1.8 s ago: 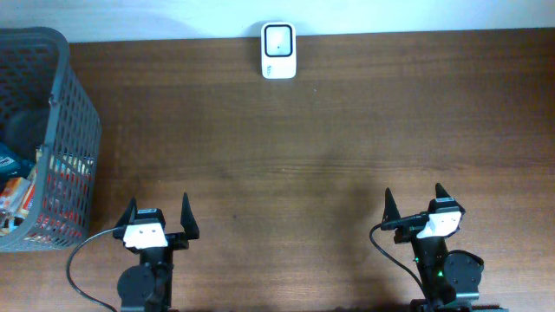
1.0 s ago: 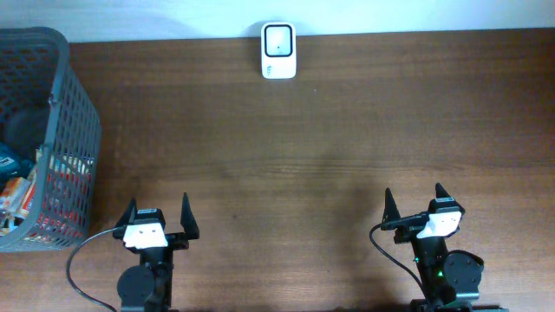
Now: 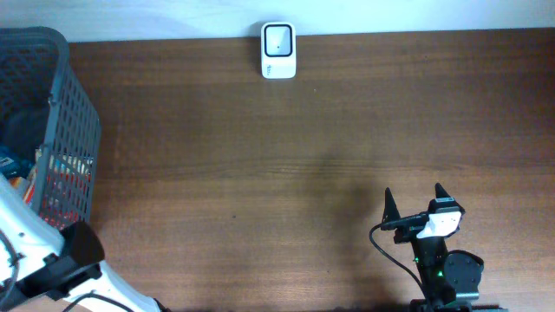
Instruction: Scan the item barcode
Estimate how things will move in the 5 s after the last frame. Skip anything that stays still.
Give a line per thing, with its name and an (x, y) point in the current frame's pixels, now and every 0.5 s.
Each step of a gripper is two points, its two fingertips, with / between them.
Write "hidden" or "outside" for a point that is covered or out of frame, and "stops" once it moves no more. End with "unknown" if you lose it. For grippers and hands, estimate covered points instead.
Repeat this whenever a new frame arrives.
grey plastic basket: (45, 139) (43, 135) (41, 132) stops
teal mouthwash bottle: (9, 163) (6, 162) (4, 161) (3, 162) (3, 163) (3, 163) (60, 125) (203, 31) (329, 104) (357, 119) (362, 117)
red snack bag: (50, 201) (47, 198) (45, 194) stops
yellow snack bag: (54, 189) (51, 186) (49, 182) (48, 180) (47, 179) (47, 179) (47, 179) (47, 179) (47, 179) hidden hidden
robot's left gripper: outside outside outside/(1, 140) outside outside outside outside (151, 19)/(160, 3) (331, 113)/(345, 110) (349, 102)/(367, 100) (356, 83)/(382, 79)

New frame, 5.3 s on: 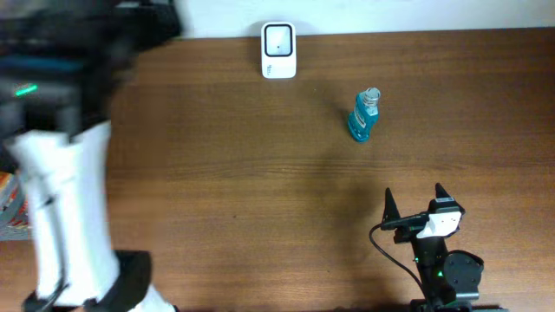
red snack bag: (43, 191) (44, 191) (45, 192) (47, 192) (116, 72) (265, 119) (301, 136) stops
small orange and white pack: (4, 187) hidden hidden hidden hidden (8, 192) (8, 192) (8, 192) hidden (66, 47) (232, 86)
robot's left gripper: (128, 21)/(185, 3) outside/(19, 157) (33, 202)/(50, 189) (52, 186)/(55, 184) (6, 41)/(8, 40) (287, 113)/(289, 112) (183, 44)/(225, 35) outside/(16, 165) (13, 196)/(32, 186) (12, 59)/(12, 59) (273, 113)/(273, 113)

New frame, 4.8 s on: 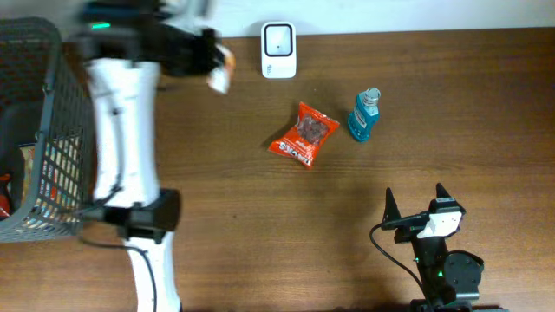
small orange and white pack: (221, 69) (249, 110) (266, 135) stops
yellow snack bag: (49, 181) (49, 181) (49, 181) (49, 181) (49, 181) (45, 176) (26, 151) (7, 127) (123, 72) (213, 94) (231, 112)
robot's left gripper: (216, 57)/(216, 57) (261, 129)/(298, 131) (104, 106)/(152, 85) outside outside/(18, 169) (9, 180)/(40, 160) (50, 188)/(58, 183) outside (108, 49)/(108, 49) (216, 86)/(216, 86) (241, 119)/(241, 119)

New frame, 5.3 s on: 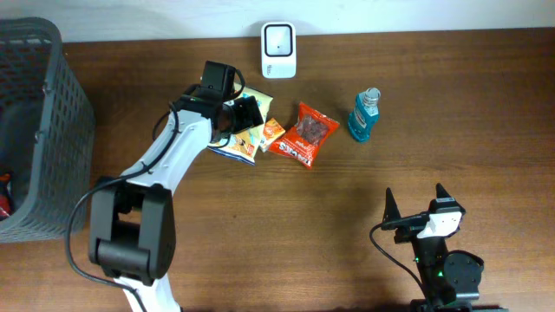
small black and red packet: (3, 196) (3, 196) (3, 196) (3, 196) (3, 196) hidden hidden (15, 179) (103, 101) (286, 119) (287, 127)
robot's left gripper: (228, 128)/(259, 115) (203, 136)/(244, 128) (28, 29)/(85, 3) outside outside/(8, 160) outside/(21, 187) outside/(27, 193) (22, 177)/(23, 176) (140, 53)/(141, 52) (299, 115)/(300, 115) (271, 100)/(312, 108)

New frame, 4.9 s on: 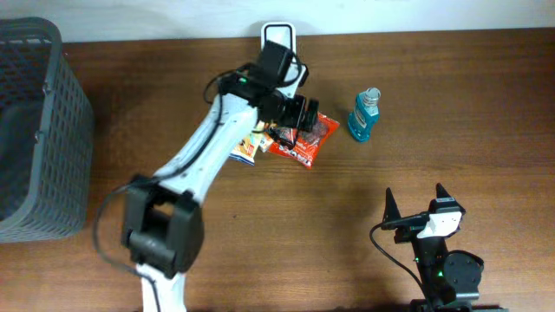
robot's left gripper: (281, 113)/(318, 121) (161, 131)/(208, 122) (139, 143)/(183, 122) stops
robot's right gripper: (390, 190)/(435, 185) (390, 190)/(435, 185) (390, 188)/(435, 182) (366, 212)/(410, 174) (342, 147)/(351, 120) (329, 136)/(368, 139) (317, 113)/(362, 123) (316, 114)/(361, 124) (313, 119)/(357, 128) (324, 99)/(363, 116) (365, 93)/(382, 106)

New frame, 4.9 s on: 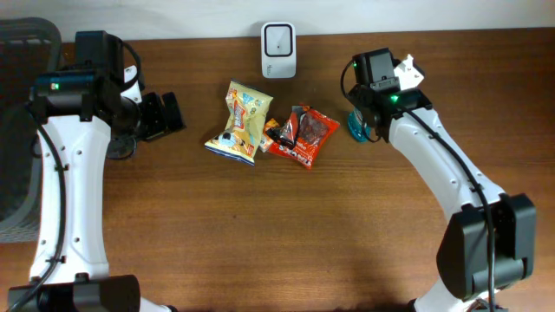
teal mouthwash bottle: (364, 115) (365, 126) (357, 158) (355, 168) (355, 168) (313, 87) (286, 44) (284, 33) (334, 54) (553, 137) (548, 178)
robot's right gripper: (365, 90)/(386, 108) (373, 101)/(383, 106) (365, 138)/(374, 138) (334, 171)/(374, 166) (341, 177)/(363, 172) (304, 76)/(326, 75) (270, 38)/(287, 45) (270, 26)/(283, 39) (323, 20)/(335, 35) outside outside

